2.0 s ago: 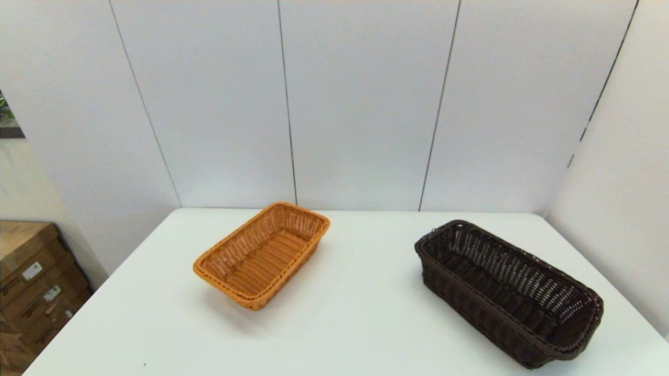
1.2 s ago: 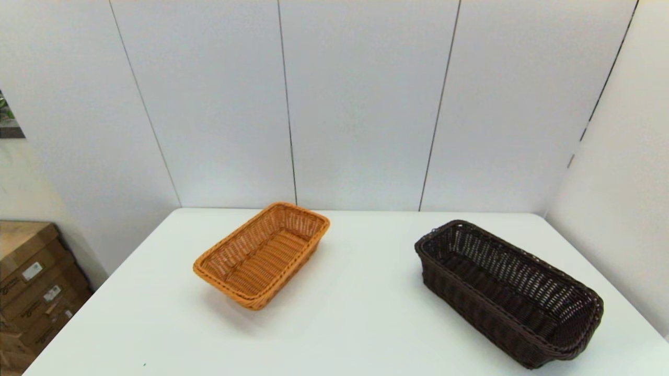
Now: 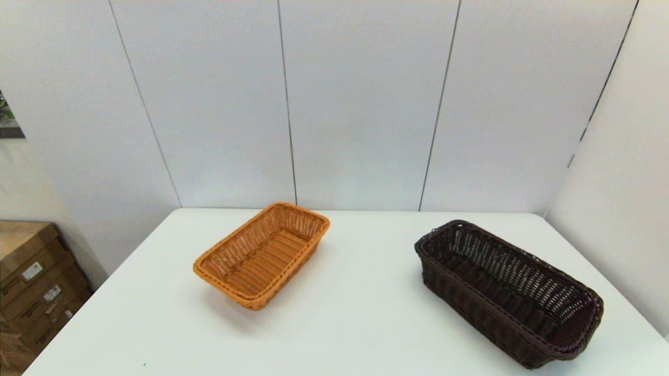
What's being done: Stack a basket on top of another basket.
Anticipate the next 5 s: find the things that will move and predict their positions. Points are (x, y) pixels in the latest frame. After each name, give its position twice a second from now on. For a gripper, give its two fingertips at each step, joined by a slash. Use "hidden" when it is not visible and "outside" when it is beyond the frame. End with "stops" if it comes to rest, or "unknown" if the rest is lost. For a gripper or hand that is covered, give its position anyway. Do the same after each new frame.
robot's left gripper: outside outside/(26, 289) (16, 296)/(89, 265) (86, 322)/(135, 261) (129, 306)/(158, 265) (165, 288)/(167, 287) (168, 291)/(169, 290) (165, 290)/(167, 289) (154, 300)/(180, 275) (154, 308)/(193, 268) (158, 303)/(201, 260)

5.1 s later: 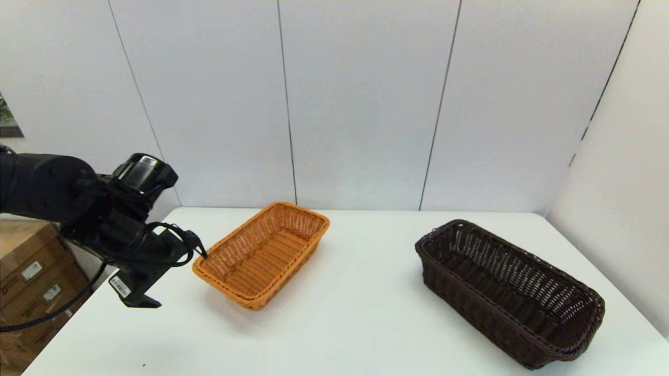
orange wicker basket: (263, 256) (263, 256) (263, 256) (263, 256) (263, 256) (263, 256) (263, 256) (263, 256) (266, 256) (271, 257) (277, 260)
robot's left gripper: (161, 299)/(203, 256) (170, 297)/(211, 255) (176, 298)/(216, 256) (178, 306)/(218, 265) (184, 307)/(223, 267) (191, 305)/(228, 266) (193, 306)/(230, 268) (200, 300)/(228, 270) (219, 284)/(222, 280) (219, 285)/(223, 281) (225, 284)/(229, 280)

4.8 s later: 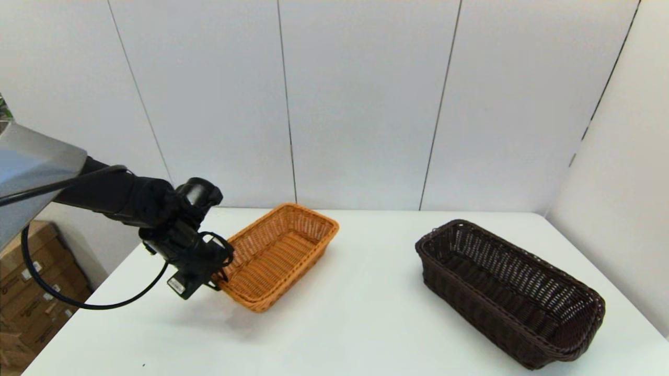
orange wicker basket: (272, 258) (283, 264) (289, 268) (293, 277) (296, 302) (299, 310) (302, 311) (306, 315) (309, 322) (311, 321) (315, 319)
robot's left gripper: (221, 285)/(225, 281) (230, 282)/(234, 278) (229, 282)/(232, 278) (228, 289)/(231, 284) (218, 310)/(222, 306) (213, 307)/(217, 303) (218, 296)/(222, 294) (227, 298)/(230, 296) (231, 305)/(234, 302) (234, 302)/(237, 300) (235, 300)/(238, 298)

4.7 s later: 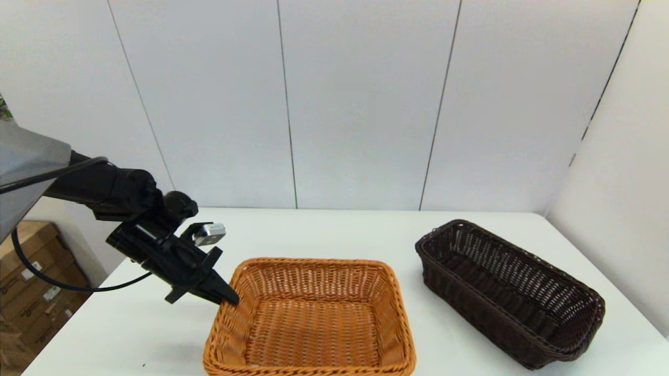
orange wicker basket: (311, 321) (316, 318) (321, 316) (325, 313) (326, 314) (327, 316) (329, 318) stops
robot's left gripper: (234, 303)/(237, 301) (237, 298)/(240, 296) (247, 291)/(250, 289) (252, 295)/(255, 293) (253, 296)/(256, 295) (253, 296)/(256, 295) (249, 299)/(261, 292) (243, 303)/(268, 289) (236, 298)/(266, 282) (198, 254)/(236, 253) (136, 201)/(186, 215)

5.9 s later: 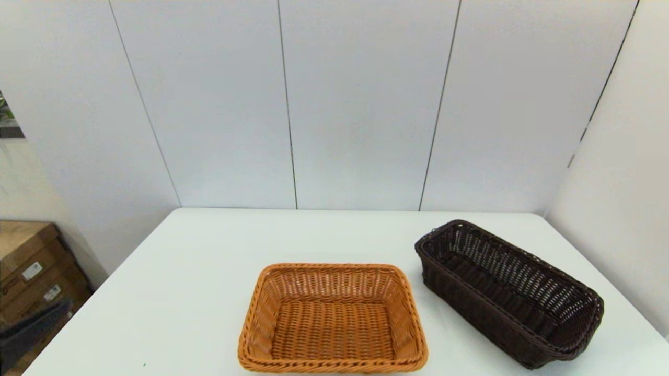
robot's left gripper: outside/(60, 306) outside outside outside outside stops

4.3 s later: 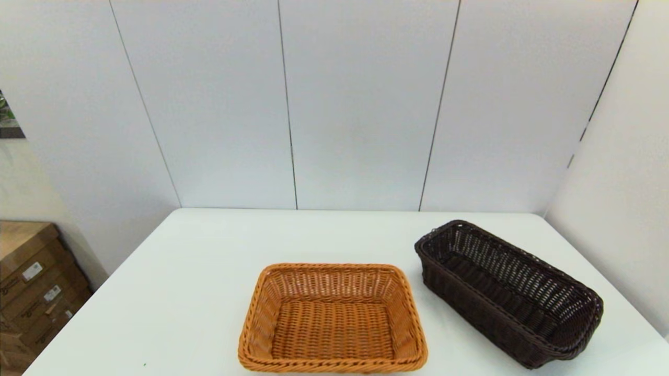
robot's right gripper: outside outside outside outside outside outside outside (659, 323)/outside (587, 325)/outside (550, 309)/(624, 359) (544, 302)/(616, 349)

